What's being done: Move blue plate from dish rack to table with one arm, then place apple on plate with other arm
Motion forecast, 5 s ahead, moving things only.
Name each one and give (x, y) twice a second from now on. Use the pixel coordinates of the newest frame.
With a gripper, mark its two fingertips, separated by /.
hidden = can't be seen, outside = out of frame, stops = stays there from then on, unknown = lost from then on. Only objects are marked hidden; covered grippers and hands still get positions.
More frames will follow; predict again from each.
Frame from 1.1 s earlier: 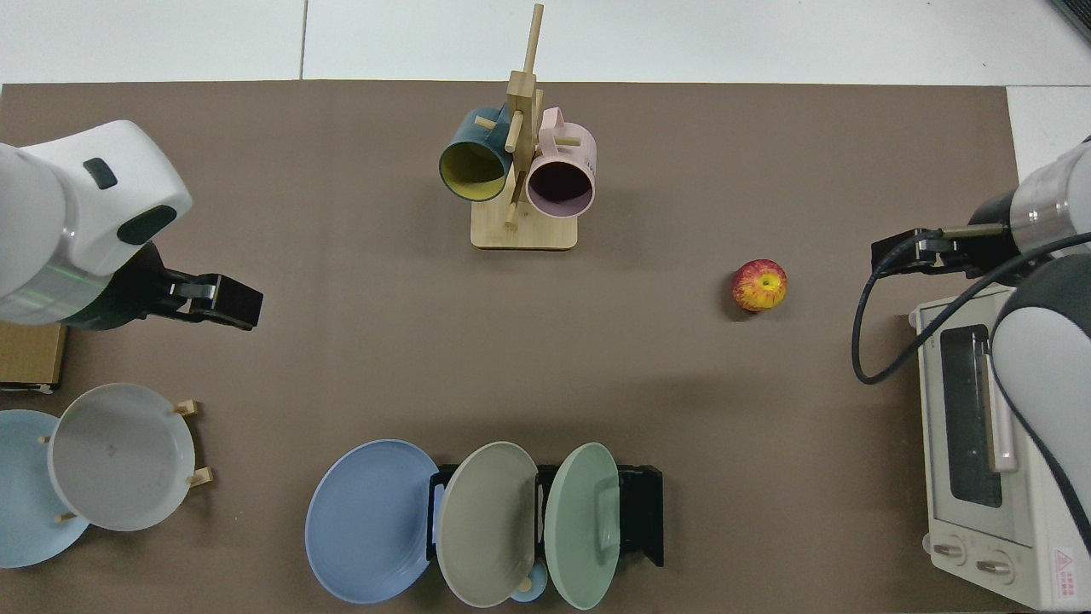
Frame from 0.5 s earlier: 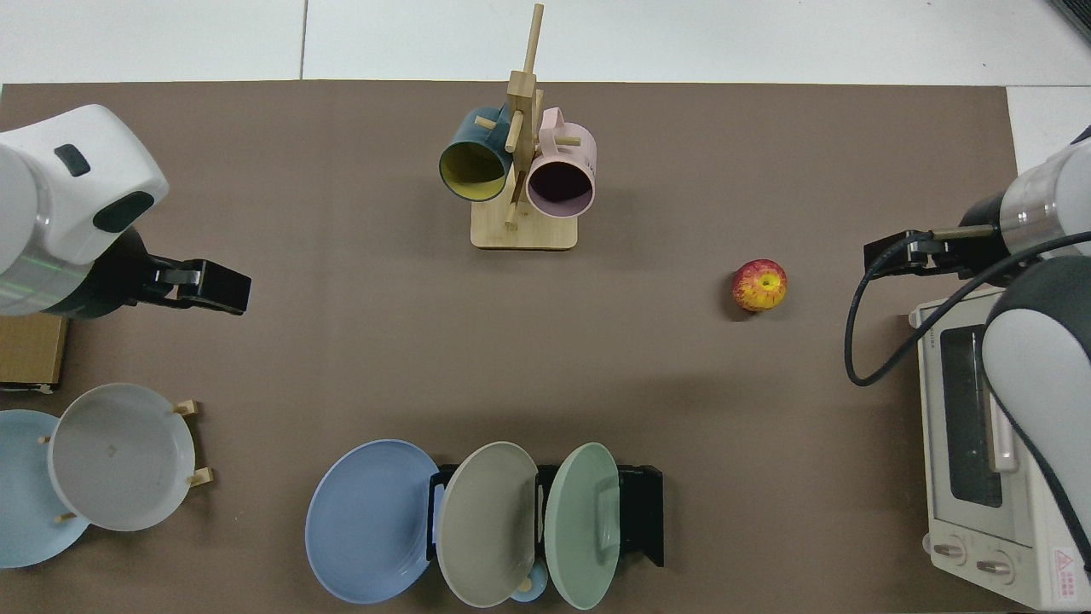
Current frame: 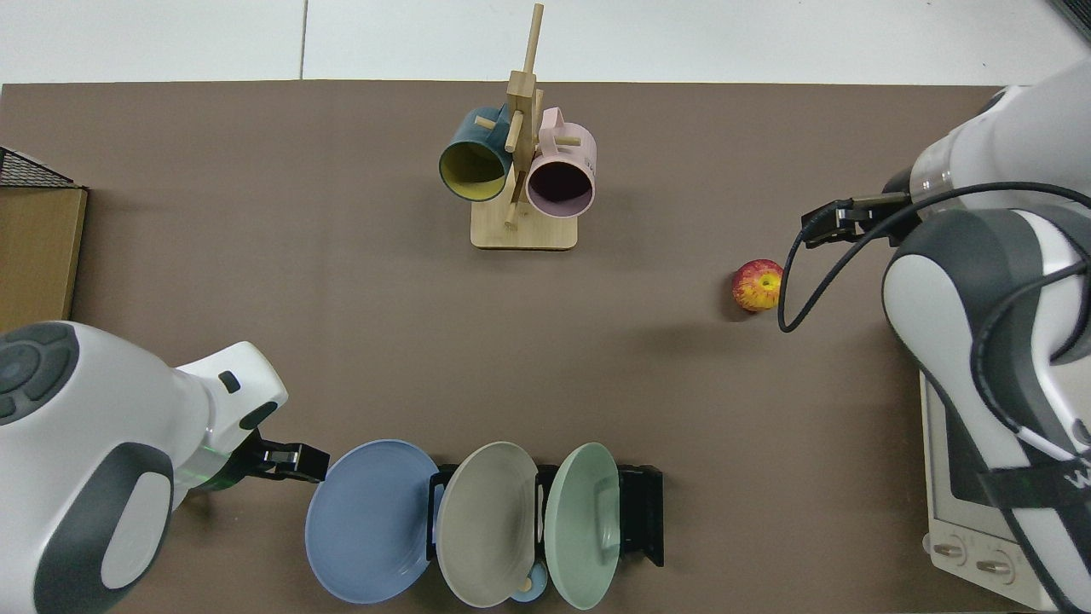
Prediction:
blue plate: (372, 520) (372, 520) (376, 513) (362, 429) (450, 351) (486, 346) (501, 348) stops
red and yellow apple: (760, 285) (760, 285) (760, 285) (760, 285) hidden (776, 274) (732, 303) (668, 333) hidden hidden hidden
robot's left gripper: (313, 472)/(238, 468) (351, 503)/(298, 498) (324, 496)/(316, 495) (308, 410)/(300, 409) (395, 350)/(389, 351) (446, 343)/(425, 344) (413, 331)/(349, 325) (277, 308)/(183, 295) (263, 310)/(166, 298) (231, 312)/(133, 304) (179, 305)/(80, 305)
robot's right gripper: (887, 238)/(811, 240) (835, 240)/(768, 238) (799, 265)/(739, 264) (783, 286)/(729, 286) (780, 275)/(737, 275) (793, 276)/(743, 279) (758, 305)/(709, 304) (645, 347)/(596, 339) (567, 356)/(522, 345) (518, 358)/(476, 346) (522, 353)/(463, 336)

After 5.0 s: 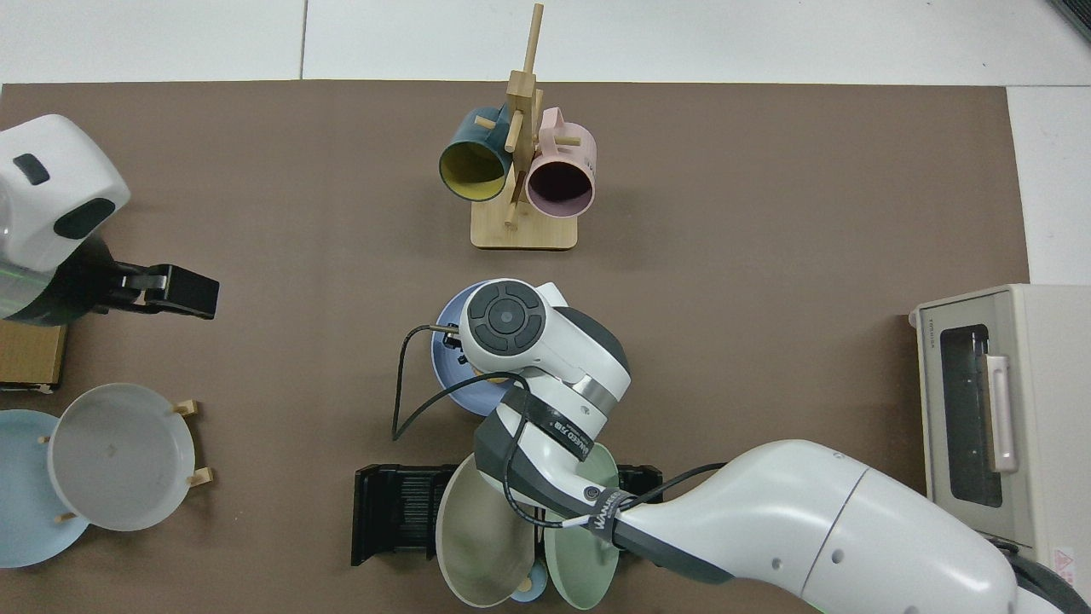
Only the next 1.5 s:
robot's right gripper: (522, 353)/(463, 335) (573, 297)/(505, 291) (743, 223)/(666, 223) (927, 238)/(845, 242)

